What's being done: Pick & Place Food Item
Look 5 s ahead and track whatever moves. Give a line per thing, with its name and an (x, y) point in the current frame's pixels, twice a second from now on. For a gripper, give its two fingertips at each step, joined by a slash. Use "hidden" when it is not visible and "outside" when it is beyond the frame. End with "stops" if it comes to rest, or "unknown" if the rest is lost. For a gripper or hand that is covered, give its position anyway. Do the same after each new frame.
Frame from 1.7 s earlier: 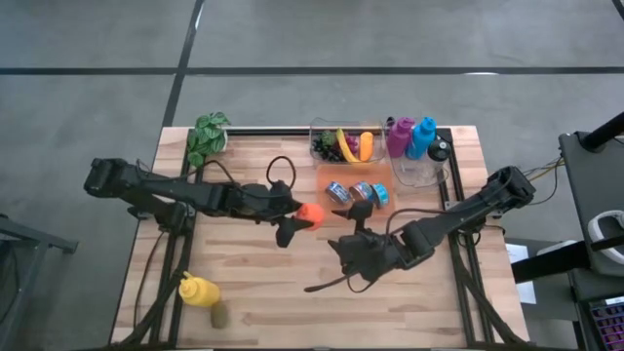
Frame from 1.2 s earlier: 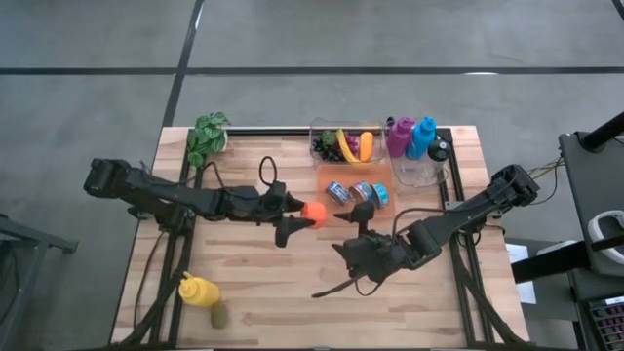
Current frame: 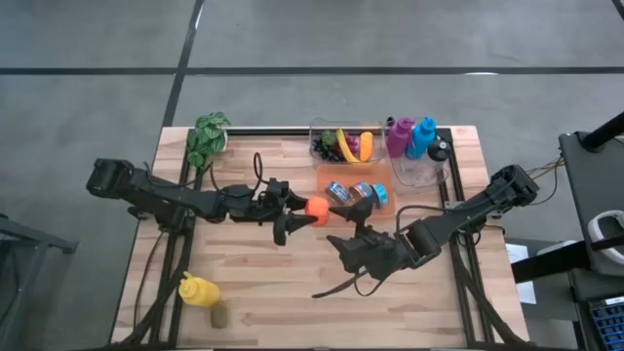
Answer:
orange fruit: (317, 211) (320, 211) (323, 214) (327, 218) (331, 220) (330, 221) stops
robot's left gripper: (317, 206)/(317, 219) (319, 205)/(319, 218) (321, 208)/(321, 221) (328, 212)/(327, 225) stops

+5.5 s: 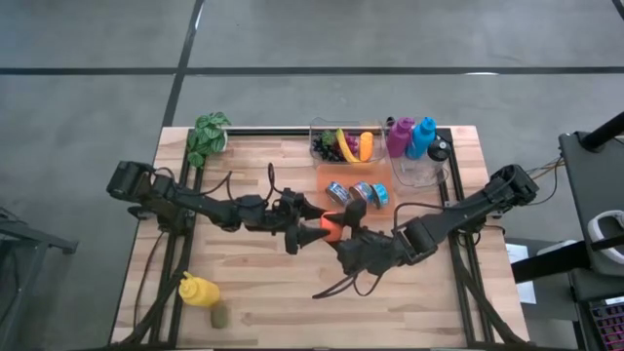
orange fruit: (331, 226) (340, 205) (350, 180) (354, 148) (355, 144) (358, 147) stops
robot's left gripper: (331, 214)/(330, 233) (330, 219)/(328, 238) (321, 217)/(322, 238) (315, 216)/(315, 237) (315, 215)/(315, 236) (315, 215)/(315, 236) (315, 215)/(315, 236) (293, 215)/(290, 236) (263, 221)/(260, 245) (237, 245)/(227, 271) (215, 261)/(205, 284)
robot's right gripper: (325, 236)/(325, 217) (328, 235)/(330, 216) (340, 212)/(347, 191) (345, 158)/(357, 143) (350, 143)/(363, 134) (351, 148)/(365, 138) (351, 149)/(367, 137) (346, 154)/(363, 139) (340, 180)/(354, 159) (340, 186)/(353, 164) (340, 191)/(353, 169)

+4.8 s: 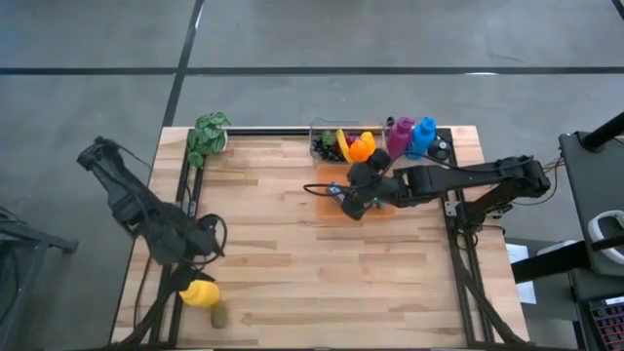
yellow mustard bottle: (199, 292) (199, 292) (199, 292) (199, 292) (199, 292) (199, 292) (199, 292) (207, 286) (217, 280) (227, 273) (261, 267)
robot's left gripper: (225, 256)/(215, 280) (202, 261)/(192, 283) (194, 267)/(183, 289) (194, 277)/(178, 297) (192, 285)/(179, 298) (192, 287)/(184, 295) (191, 290)/(185, 294) (190, 289)/(186, 292) (195, 281)/(191, 285) (213, 267)/(209, 271) (251, 261)/(248, 265)
robot's right gripper: (340, 187)/(353, 166) (339, 190)/(352, 170) (337, 191)/(350, 170) (336, 191)/(350, 171) (336, 191)/(350, 171) (336, 191)/(350, 170) (336, 191)/(350, 170) (336, 191)/(350, 170) (336, 191)/(350, 170) (336, 197)/(347, 175) (348, 203)/(355, 180)

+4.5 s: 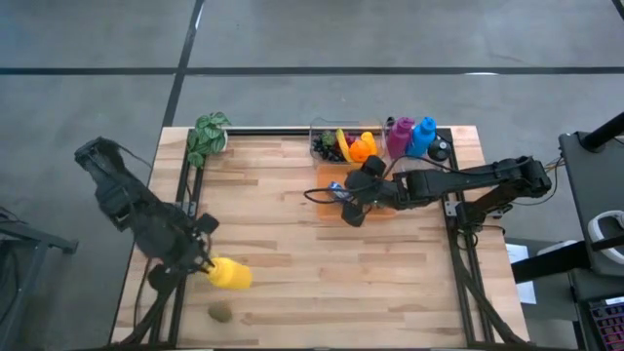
yellow mustard bottle: (227, 273) (261, 267) (294, 262) (308, 258) (305, 262) (309, 261) (294, 265) (279, 267) (269, 262) (270, 252) (268, 239)
robot's left gripper: (213, 267)/(209, 271) (251, 261)/(248, 265) (293, 257)/(289, 259) (307, 254)/(303, 256) (304, 255)/(300, 257) (310, 255)/(304, 258) (313, 254)/(306, 258) (311, 244)/(305, 249) (291, 238)/(285, 244) (268, 238)/(264, 244) (243, 241)/(242, 247)
robot's right gripper: (336, 197)/(347, 175) (348, 203)/(355, 180) (358, 219)/(362, 193) (363, 224)/(366, 198) stops

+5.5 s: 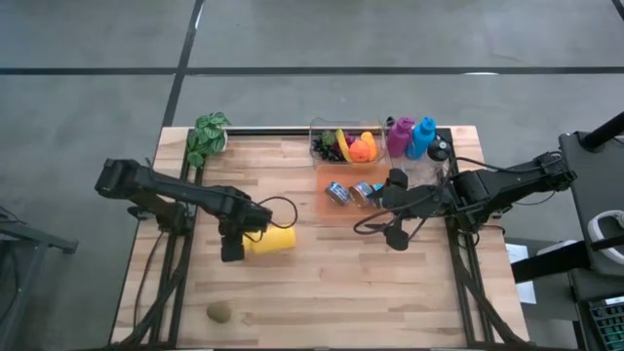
yellow mustard bottle: (268, 240) (269, 251) (270, 253) (270, 252) (270, 248) (270, 245) (272, 243) (274, 242) (276, 241) (276, 237) (271, 237)
robot's left gripper: (232, 236)/(232, 242) (230, 246)/(230, 251) (229, 248)/(229, 253) (232, 248)/(231, 254) (234, 249)/(233, 254) (236, 248)/(235, 254) (238, 245)/(238, 256) (243, 241)/(243, 253) (244, 244)/(244, 249) (241, 241)/(242, 245) (234, 240)/(234, 243)

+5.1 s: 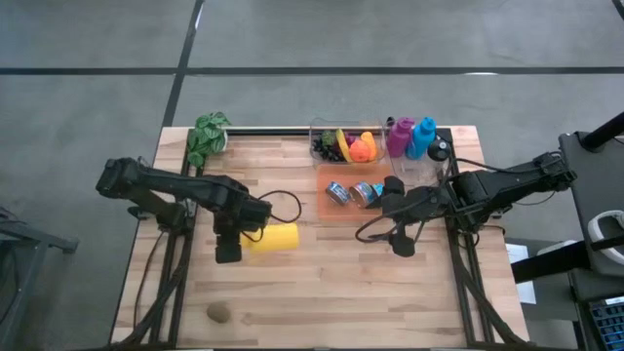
yellow mustard bottle: (270, 237) (268, 251) (256, 257) (227, 276) (227, 280) (226, 282) (226, 280) stops
robot's left gripper: (230, 240)/(230, 244) (226, 253)/(226, 257) (221, 268)/(223, 270) (210, 282)/(214, 283) (206, 282)/(210, 283) (205, 284)/(209, 285) (203, 283)/(213, 285) (205, 282)/(217, 284) (200, 281)/(212, 283) (183, 267)/(192, 271) (196, 238)/(200, 242)

